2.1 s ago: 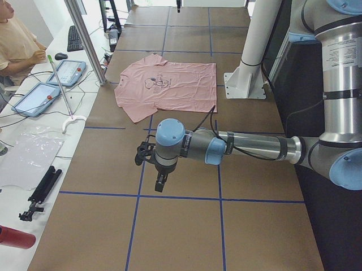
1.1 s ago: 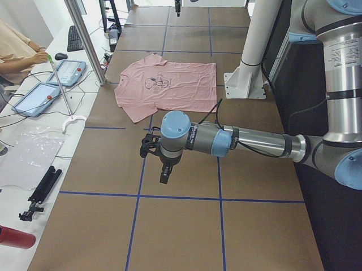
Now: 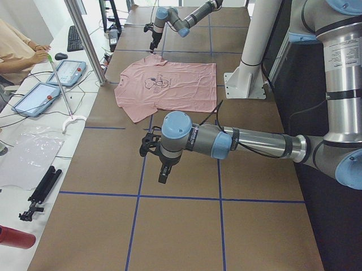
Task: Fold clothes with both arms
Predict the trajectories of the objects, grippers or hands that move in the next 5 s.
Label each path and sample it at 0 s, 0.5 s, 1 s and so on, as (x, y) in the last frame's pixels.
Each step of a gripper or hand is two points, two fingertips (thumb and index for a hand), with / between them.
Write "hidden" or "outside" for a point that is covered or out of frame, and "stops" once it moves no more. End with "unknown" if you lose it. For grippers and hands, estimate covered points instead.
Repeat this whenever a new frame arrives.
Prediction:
human hand on the left: (45, 53)/(48, 55) (45, 53)/(48, 56) (46, 53)/(48, 56) (46, 53)/(48, 56) (44, 51)/(47, 54) (42, 49)/(45, 52) (35, 44)/(38, 46) (22, 36)/(26, 38) (8, 24)/(13, 27) (6, 17)/(10, 19) (8, 15)/(12, 17)
human hand on the right: (45, 47)/(50, 47) (45, 47)/(50, 48) (46, 47)/(51, 48) (46, 47)/(51, 49) (46, 47)/(51, 48) (46, 47)/(51, 48) (39, 44)/(41, 44) (26, 39)/(23, 35) (12, 27)/(7, 23) (8, 17)/(4, 12) (8, 13)/(5, 7)
robot's left gripper: (163, 180)/(170, 161) (163, 180)/(170, 161) (164, 180)/(170, 161) (164, 180)/(170, 161) (163, 179)/(170, 160) (162, 176)/(169, 158) (158, 154)/(165, 136) (142, 134)/(146, 118) (131, 127)/(135, 116) (135, 124)/(138, 115) (134, 125)/(136, 117)
robot's right gripper: (152, 53)/(156, 48) (152, 56)/(155, 52) (153, 56)/(155, 53) (152, 55)/(152, 55) (149, 61)/(149, 61) (147, 66)/(148, 65) (144, 63)/(148, 60) (151, 49)/(155, 46) (157, 45)/(161, 43) stops

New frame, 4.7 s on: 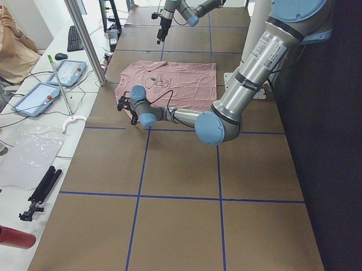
human hand on the left: (7, 15)/(11, 17) (8, 15)/(12, 17) (9, 15)/(13, 17) (15, 18)/(19, 20) (22, 22)/(28, 24) (23, 25)/(29, 27) (21, 28)/(27, 30) (18, 27)/(23, 29) (12, 22)/(16, 23) (10, 18)/(14, 20) (11, 18)/(14, 19)
human hand on the right: (8, 14)/(5, 7) (8, 13)/(5, 7) (8, 13)/(5, 7) (14, 17)/(9, 13) (21, 23)/(15, 20) (19, 23)/(13, 20) (14, 21)/(7, 18) (11, 19)/(4, 16) stops
robot's left gripper: (135, 124)/(137, 116) (133, 125)/(136, 118) (135, 123)/(136, 120) (135, 112)/(135, 112) (138, 99)/(138, 99) (134, 93)/(134, 93) (139, 91)/(139, 88) (148, 96)/(147, 85) (171, 98)/(169, 87) (181, 104)/(178, 93) (185, 106)/(182, 95)
robot's right gripper: (158, 45)/(162, 42) (159, 45)/(163, 43) (159, 45)/(163, 43) (159, 46)/(163, 43) (159, 46)/(162, 44) (159, 47)/(163, 44) (159, 47)/(163, 44) (160, 48)/(164, 45) (173, 56)/(178, 54) (196, 63)/(201, 61) (206, 67)/(211, 64)

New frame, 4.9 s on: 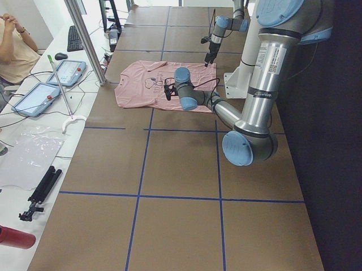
human hand on the left: (11, 18)/(15, 20) (10, 18)/(11, 18) (8, 18)/(7, 17) (7, 18)/(4, 16) (8, 20)/(9, 19) (10, 22)/(14, 22) (10, 22)/(14, 23) (11, 22)/(15, 23) (11, 22)/(15, 24) stops
robot's left gripper: (184, 105)/(182, 94) (185, 106)/(183, 95) (185, 106)/(183, 95) (185, 106)/(183, 95) (185, 106)/(183, 95) (185, 104)/(183, 92) (190, 100)/(187, 88) (206, 107)/(201, 97) (216, 113)/(210, 104) (217, 114)/(211, 106) (216, 113)/(212, 107)
robot's right gripper: (205, 67)/(210, 64) (207, 65)/(212, 62) (209, 66)/(215, 61) (212, 66)/(216, 62) (213, 66)/(215, 64) (214, 65)/(214, 64) (213, 62)/(213, 62) stops

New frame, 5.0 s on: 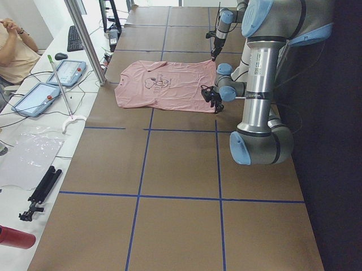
pink printed T-shirt: (166, 85) (166, 85) (167, 85) (168, 84) (168, 83) (166, 82) (160, 82) (154, 82) (151, 82) stops
robot's left gripper: (216, 113)/(212, 107) (215, 113)/(212, 108) (214, 110)/(214, 110) (215, 100)/(215, 100) (218, 90)/(218, 90) (211, 81)/(211, 81) (187, 80)/(187, 80) (164, 86)/(164, 86) (146, 87)/(146, 87) (136, 88)/(136, 87) (136, 92)/(136, 92)
robot's right gripper: (213, 61)/(213, 61) (213, 61)/(213, 61) (213, 61)/(214, 61) (214, 59)/(214, 59) (216, 52)/(216, 52) (206, 49)/(206, 49) (183, 49)/(184, 49) (161, 50)/(161, 50) (147, 50)/(147, 50) (140, 46)/(140, 46) (142, 50)/(142, 50)

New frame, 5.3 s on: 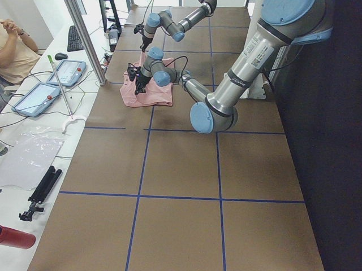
pink printed T-shirt: (148, 82) (148, 83) (148, 83) (148, 83) (148, 83) (148, 83) (148, 83) (148, 83) (156, 80) (165, 77) (175, 74)
robot's left gripper: (136, 94)/(136, 94) (134, 95)/(134, 95) (133, 101)/(132, 99) (136, 96)/(135, 92) (141, 92)/(139, 88) (141, 92)/(140, 87) (141, 92)/(140, 87) (141, 92)/(140, 88) (141, 92)/(140, 88) (145, 90)/(144, 85) (156, 84)/(155, 80)
robot's right gripper: (143, 52)/(144, 52) (142, 55)/(142, 55) (138, 59)/(139, 57) (136, 58)/(139, 55) (149, 58)/(153, 54) (164, 57)/(169, 54) (169, 60)/(174, 57) (171, 62)/(175, 60) (172, 61)/(172, 61) (178, 56)/(178, 56) (210, 49)/(210, 49)

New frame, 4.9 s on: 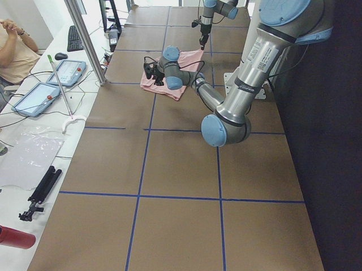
pink printed T-shirt: (171, 75) (186, 72) (193, 71) (192, 71) (192, 72) (192, 72) (192, 72) (192, 72) (191, 72) (187, 73) (175, 80)
robot's left gripper: (154, 85)/(153, 80) (159, 86)/(157, 81) (167, 86)/(165, 81) (178, 93)/(175, 88) (185, 94)/(182, 88) (189, 94)/(186, 88) (188, 96)/(185, 90) (188, 96)/(185, 91) (187, 95)/(185, 93) (171, 94)/(171, 93) (138, 96)/(138, 95)
robot's right gripper: (200, 51)/(200, 51) (223, 51)/(223, 50) (217, 58)/(219, 53) (204, 55)/(208, 51) (198, 53)/(203, 49) stops

